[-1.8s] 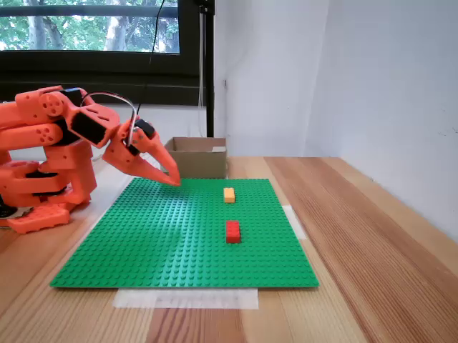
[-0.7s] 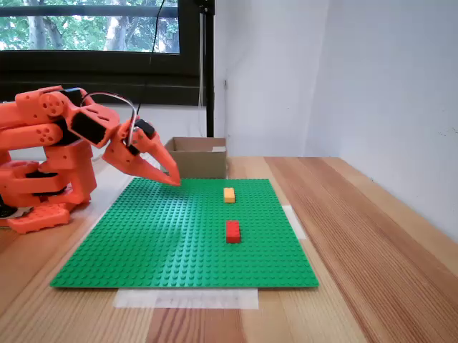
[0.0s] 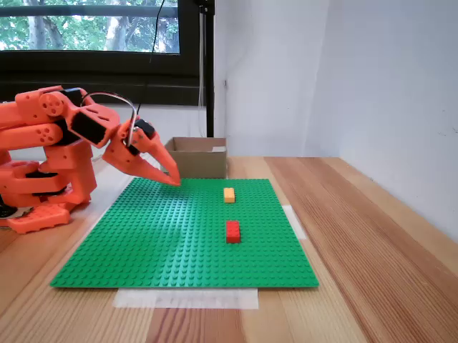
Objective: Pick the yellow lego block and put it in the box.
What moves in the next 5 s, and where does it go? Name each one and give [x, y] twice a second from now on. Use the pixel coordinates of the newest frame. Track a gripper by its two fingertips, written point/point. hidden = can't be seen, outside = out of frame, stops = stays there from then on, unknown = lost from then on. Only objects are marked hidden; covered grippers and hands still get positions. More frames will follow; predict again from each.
gripper: [178, 193]/[178, 193] [178, 193]/[178, 193] [178, 193]/[178, 193] [169, 191]/[169, 191] [174, 174]/[176, 173] [189, 164]/[193, 162] [199, 162]/[205, 160] [214, 166]/[227, 163] [225, 173]/[239, 171] [227, 180]/[242, 178] [226, 188]/[242, 186]

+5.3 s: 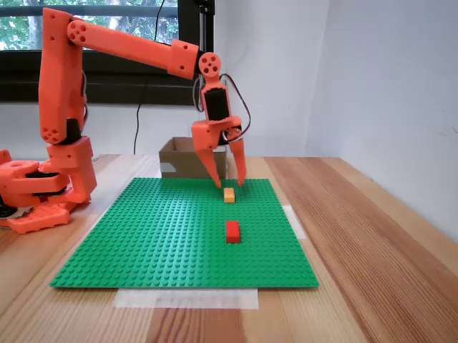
yellow lego block: [229, 195] [229, 195] [229, 195] [229, 195] [229, 195] [229, 195] [230, 195] [233, 196] [237, 197] [240, 198] [235, 198]
gripper: [222, 192]/[238, 190] [218, 193]/[234, 192] [214, 189]/[231, 187] [215, 187]/[232, 185] [218, 186]/[236, 184] [222, 189]/[240, 186] [226, 192]/[244, 190] [230, 196]/[249, 193] [231, 197]/[250, 194] [232, 205]/[248, 202] [229, 207]/[237, 205]

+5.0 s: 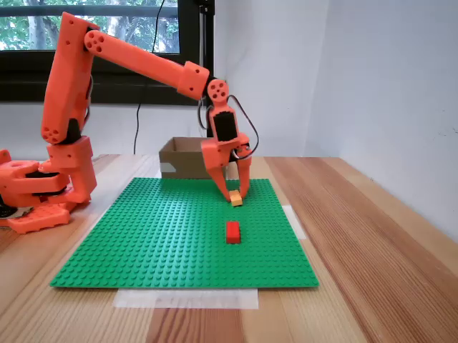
yellow lego block: [235, 198] [235, 187] [228, 160] [218, 139] [206, 125] [193, 122] [185, 127] [186, 131] [192, 136] [196, 144] [197, 147]
gripper: [229, 207]/[237, 205] [230, 196]/[238, 194] [227, 166]/[234, 163] [214, 144]/[222, 141] [206, 129]/[213, 126] [190, 128]/[196, 125] [180, 131]/[186, 128] [183, 135]/[188, 132] [189, 140]/[194, 137] [193, 147]/[198, 145] [193, 153]/[198, 151]

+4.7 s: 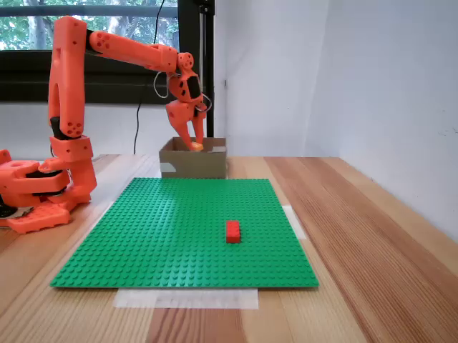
gripper: [193, 151]/[198, 149] [195, 153]/[199, 150] [194, 153]/[199, 151] [193, 155]/[203, 150] [203, 124]/[209, 119] [211, 113]/[211, 112] [194, 131]/[194, 131] [184, 175]/[184, 174] [183, 185]/[183, 185] [177, 193]/[177, 193] [177, 192]/[177, 192]

